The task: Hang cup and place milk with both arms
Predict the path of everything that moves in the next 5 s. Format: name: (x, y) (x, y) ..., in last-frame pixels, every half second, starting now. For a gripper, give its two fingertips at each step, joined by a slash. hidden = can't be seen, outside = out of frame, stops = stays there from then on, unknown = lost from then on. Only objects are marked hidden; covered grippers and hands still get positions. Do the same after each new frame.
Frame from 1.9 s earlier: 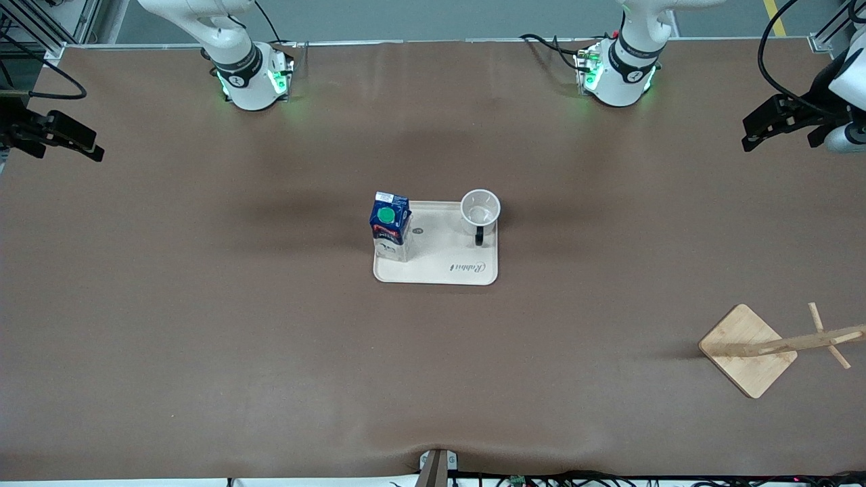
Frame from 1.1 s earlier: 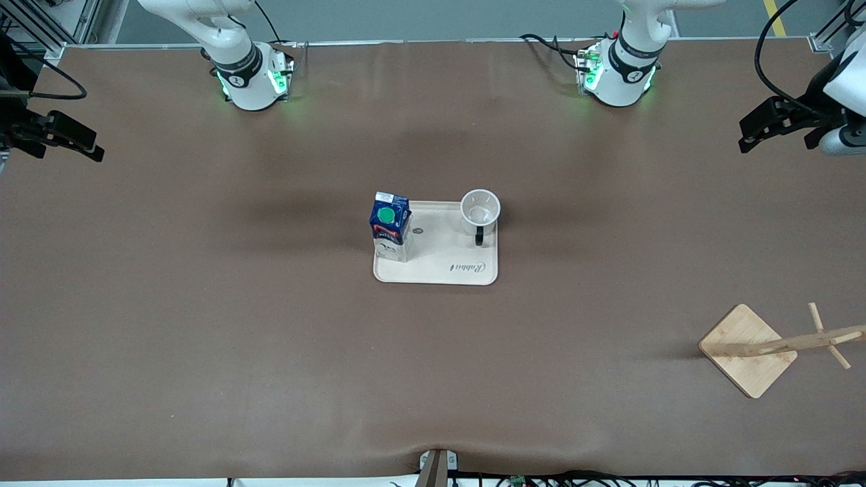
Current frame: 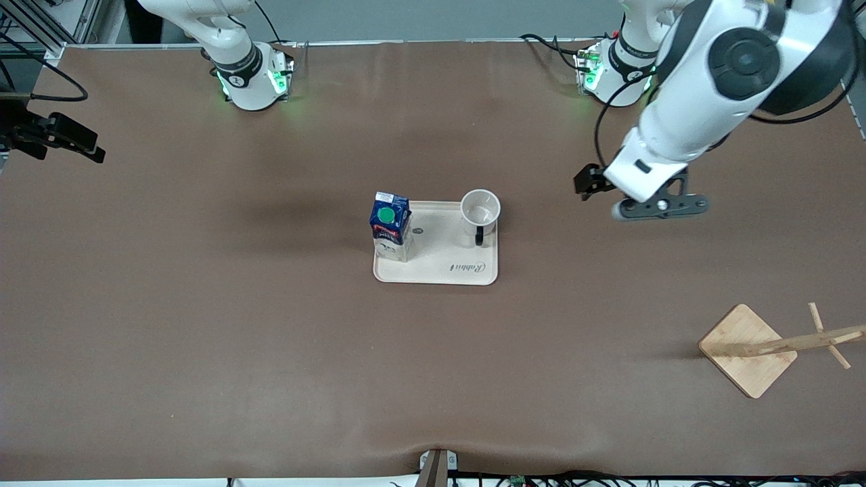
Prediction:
white smiley mug: (479, 215) (479, 215) (479, 215) hidden hidden (479, 216) (480, 219) (480, 222) (496, 233) (535, 256) (613, 283)
robot's left gripper: (584, 196)/(632, 193) (524, 206)/(568, 201) (490, 218)/(529, 211) (469, 217)/(503, 210) (462, 211)/(485, 207) (451, 209)/(471, 206) (457, 211)/(469, 209) (459, 218)/(462, 217) (467, 227)/(469, 226) (515, 250)/(517, 249) (592, 281)/(594, 280)
robot's right gripper: (47, 155)/(101, 158) (50, 158)/(103, 161) (53, 161)/(106, 164) (57, 164)/(109, 168) (57, 165)/(109, 168) (59, 167)/(111, 170) (61, 169)/(113, 172) (67, 169)/(118, 172) (83, 174)/(132, 177) (90, 171)/(140, 173) (158, 169)/(203, 171)

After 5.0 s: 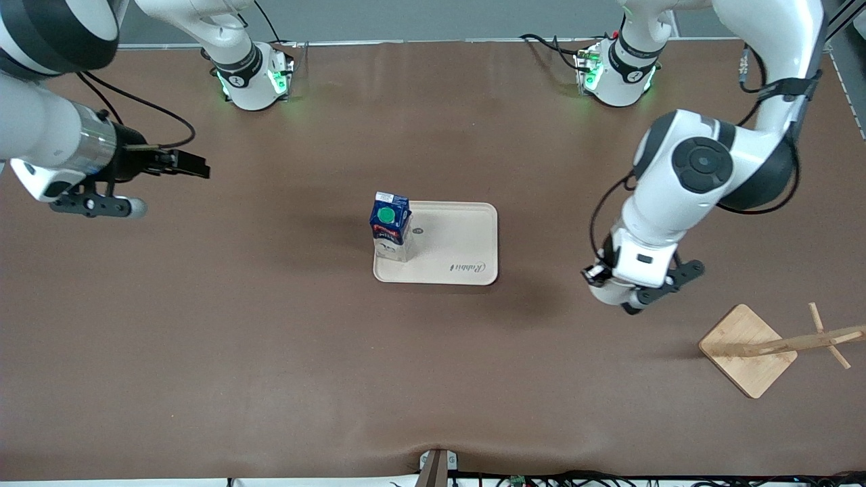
white smiley mug: (616, 284) (684, 301) (776, 316) (787, 324) (797, 332) (801, 332) (804, 331) (802, 331) (820, 354) stops
blue and white milk carton: (391, 226) (391, 226) (391, 226) (391, 226) (391, 226) (391, 226) (391, 226) (391, 226) (393, 227) (351, 231) (294, 236)
robot's left gripper: (596, 282)/(599, 281) (663, 296)/(666, 294) (750, 312)/(754, 310) (778, 318)/(781, 316) (773, 328)/(776, 326) (779, 329)/(782, 327) (781, 328)/(784, 326) (778, 328)/(781, 327) (772, 332)/(789, 322) (768, 336)/(812, 315) (764, 336)/(808, 315)
robot's right gripper: (160, 169)/(206, 172) (220, 192)/(262, 200) (298, 194)/(338, 206) (355, 197)/(394, 208) (365, 202)/(403, 213) (368, 204)/(406, 215) (373, 205)/(409, 216) (379, 208)/(404, 216) (380, 207)/(405, 216) (352, 207)/(377, 219) (265, 220)/(290, 234)

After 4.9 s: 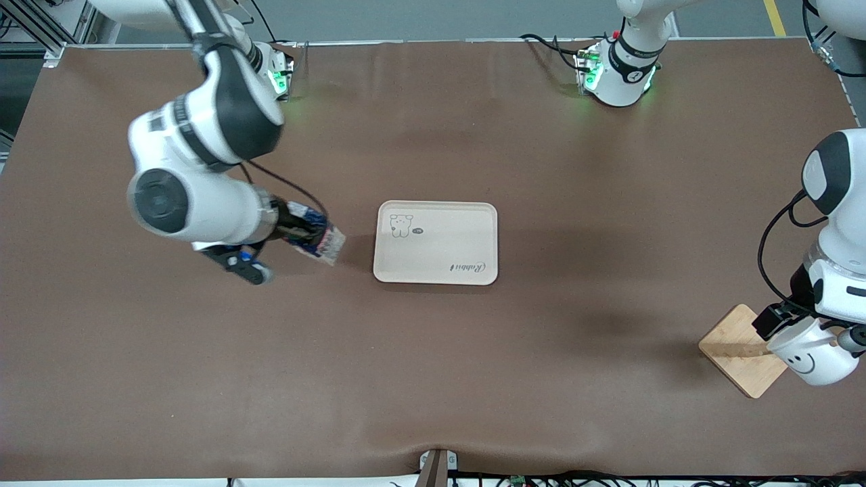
blue and white milk carton: (313, 234) (239, 241) (183, 242) (175, 237) (179, 235) (180, 231) stops
robot's left gripper: (764, 336)/(809, 315) (761, 335)/(806, 314) (759, 325)/(806, 304) (753, 308)/(802, 292) (741, 275)/(792, 267) (747, 263)/(801, 256) (742, 250)/(797, 242) (737, 230)/(796, 222) (737, 206)/(795, 198) (726, 192)/(783, 185) (732, 192)/(788, 185)
robot's right gripper: (292, 215)/(317, 229) (193, 231)/(220, 241) (141, 230)/(167, 235) (140, 225)/(163, 228) (143, 221)/(166, 224) (132, 221)/(167, 226) (113, 232)/(151, 236) (90, 256)/(135, 256) (56, 253)/(109, 250) (39, 164)/(95, 159) (52, 139)/(107, 133)

